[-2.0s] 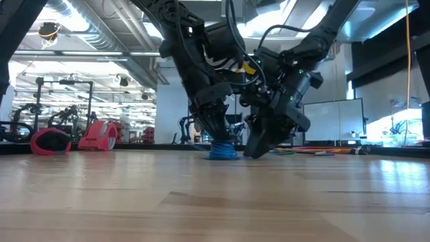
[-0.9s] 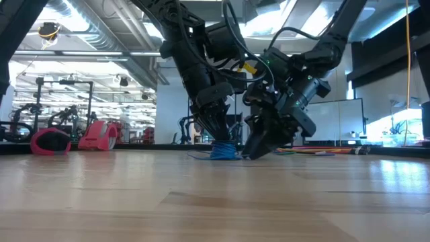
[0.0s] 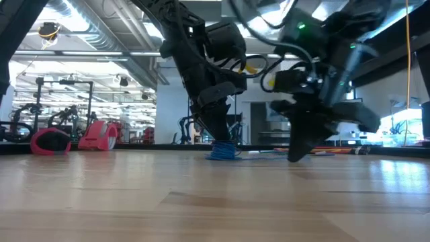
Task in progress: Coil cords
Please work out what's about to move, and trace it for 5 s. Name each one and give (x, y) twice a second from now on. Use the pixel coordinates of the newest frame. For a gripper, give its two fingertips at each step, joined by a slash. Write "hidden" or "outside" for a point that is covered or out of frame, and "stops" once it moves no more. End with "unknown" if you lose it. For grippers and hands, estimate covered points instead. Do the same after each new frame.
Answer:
black spool: (224, 151) (219, 150) (205, 150) (190, 149) (179, 149) stops
blue cord: (228, 153) (228, 153) (223, 153) (218, 154) (214, 155) (215, 155) (216, 155) (217, 154) (223, 151) (232, 146) (236, 142)
robot's left gripper: (225, 149)/(225, 149) (221, 140)/(221, 140) (199, 146)/(199, 146) (178, 146)/(178, 146) (181, 146)/(181, 146) stops
robot's right gripper: (297, 163)/(296, 162) (363, 166)/(361, 165) outside outside (428, 105)/(402, 109) (264, 71)/(261, 77) (210, 135)/(214, 134) (201, 160)/(203, 157) (242, 150)/(242, 149) (310, 129)/(310, 129) (397, 111)/(396, 111)

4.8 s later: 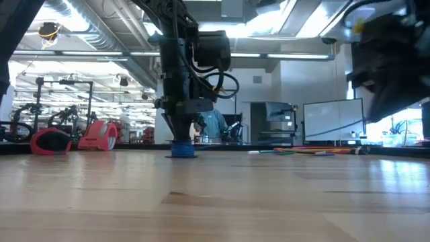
blue cord: (235, 145) (238, 138) (239, 144) (241, 150) (242, 154) (243, 154) (246, 149) (251, 137) (255, 124) (261, 141) (265, 154)
robot's right gripper: (367, 121)/(366, 121) (378, 79)/(377, 79) (331, 79)/(325, 82) (253, 112)/(252, 114) (213, 143)/(215, 141) (211, 157)/(211, 156) (254, 153)/(254, 153) (325, 134)/(325, 134) (350, 76)/(350, 76) (346, 63)/(346, 65) (319, 58)/(317, 61)

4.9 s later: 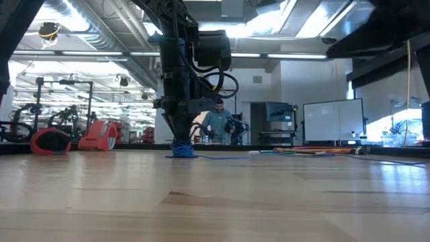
blue cord: (265, 154) (265, 154) (265, 154) (266, 154) (267, 153) (269, 152) (272, 153) (274, 157) stops
robot's right gripper: (330, 50)/(328, 54) (280, 110)/(279, 110) (254, 148)/(251, 145) (253, 166)/(252, 165) (277, 166)/(277, 166) (367, 154)/(367, 154) (375, 124)/(372, 123) (300, 109)/(293, 105) (249, 133)/(248, 132) (214, 142)/(215, 141) (203, 163)/(206, 161)

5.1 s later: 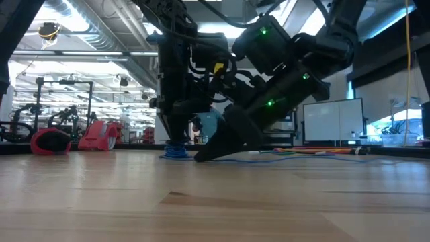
black spool: (175, 149) (181, 149) (185, 147) (166, 148) (167, 149) (172, 149) (172, 149) stops
blue cord: (274, 157) (279, 153) (285, 152) (281, 155) (280, 157) stops
robot's left gripper: (177, 147)/(177, 147) (177, 146)/(177, 146) (180, 146)/(180, 146) (174, 145)/(174, 145) (169, 142)/(169, 142) (183, 128)/(183, 128) (172, 137)/(172, 137) (170, 137)/(170, 137) (173, 138)/(173, 138) (170, 138)/(170, 138) (168, 142)/(168, 142)
robot's right gripper: (204, 164)/(205, 163) (235, 158)/(235, 158) (315, 151)/(315, 151) (363, 149)/(363, 149) (393, 154)/(392, 154) (338, 97)/(334, 99) (267, 106)/(265, 109) (207, 127)/(210, 128) (184, 157)/(191, 154) stops

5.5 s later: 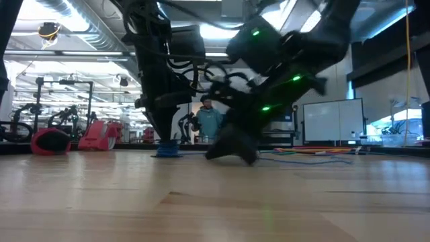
blue cord: (286, 157) (292, 151) (297, 150) (298, 153) (298, 153) (301, 152) (309, 147) (311, 126) (313, 131) (315, 151) (316, 154)
robot's right gripper: (207, 156)/(208, 155) (293, 150)/(293, 150) (366, 131)/(366, 131) (304, 111)/(297, 112) (246, 150)/(245, 149) (239, 161)/(239, 161) (299, 142)/(299, 142) (383, 86)/(383, 86) (375, 63)/(372, 65) (337, 70)/(329, 71) (251, 111)/(248, 113)

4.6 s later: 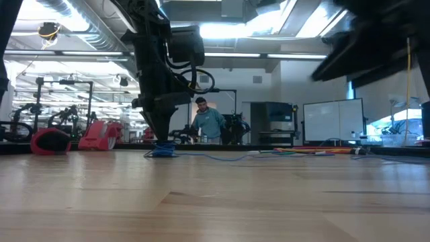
blue cord: (316, 154) (316, 154) (316, 154) (317, 155) (320, 154) (324, 154) (328, 153) (330, 156) stops
robot's right gripper: (325, 76)/(317, 77) (244, 115)/(242, 117) (206, 148)/(206, 148) (205, 163)/(205, 162) (273, 142)/(272, 142) (362, 100)/(361, 100) (356, 67)/(354, 69) (310, 74)/(303, 77) (231, 125)/(232, 126) (185, 146)/(191, 146) (185, 157)/(185, 157)

